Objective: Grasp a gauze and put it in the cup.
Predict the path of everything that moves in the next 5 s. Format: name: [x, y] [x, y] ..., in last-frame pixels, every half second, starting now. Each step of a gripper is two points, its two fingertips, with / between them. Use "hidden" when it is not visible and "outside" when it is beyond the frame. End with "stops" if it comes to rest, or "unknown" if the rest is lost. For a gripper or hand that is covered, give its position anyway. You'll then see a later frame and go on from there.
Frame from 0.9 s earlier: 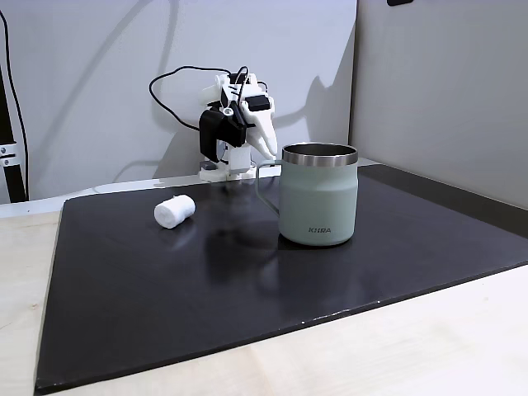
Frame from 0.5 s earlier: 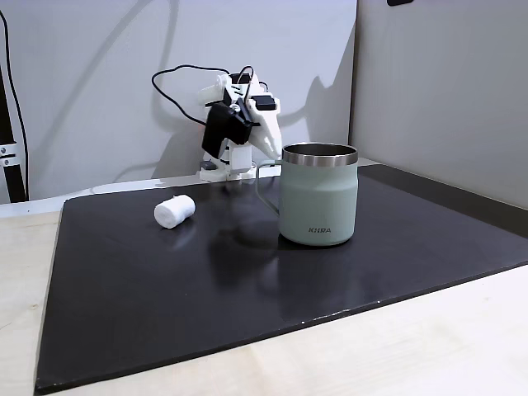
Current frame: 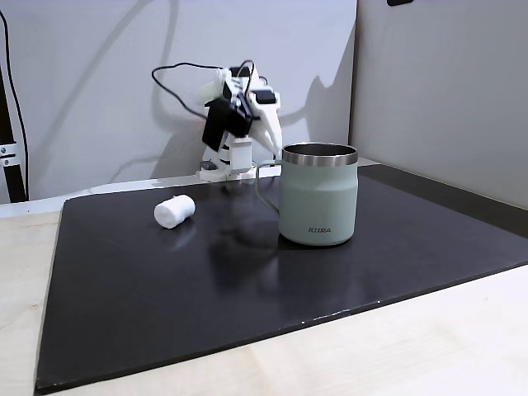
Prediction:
white gauze roll: [174, 211] [174, 211] [174, 211] [174, 211] [174, 211] [174, 211] [174, 211] [174, 211] [174, 211] [166, 209] [163, 176]
white robot gripper: [276, 154]/[280, 151] [261, 110]/[265, 105] [242, 103]/[248, 98] [223, 105]/[241, 105] [201, 122]/[231, 125] [180, 143]/[206, 144] [172, 167]/[201, 170] [170, 188]/[199, 192] [168, 209]/[196, 214] [165, 214]/[183, 215] [165, 185]/[181, 185]

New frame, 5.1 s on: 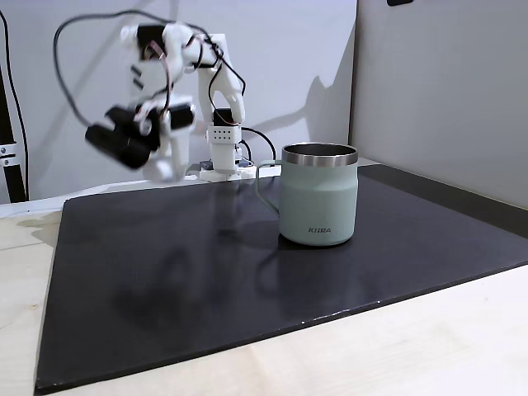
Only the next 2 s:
white gauze roll: [163, 167] [180, 114] [231, 88] [290, 102] [320, 126]
white robot gripper: [165, 177]/[181, 177] [181, 128]/[197, 129] [235, 107]/[249, 109] [291, 119]/[308, 120] [315, 126]/[342, 123]

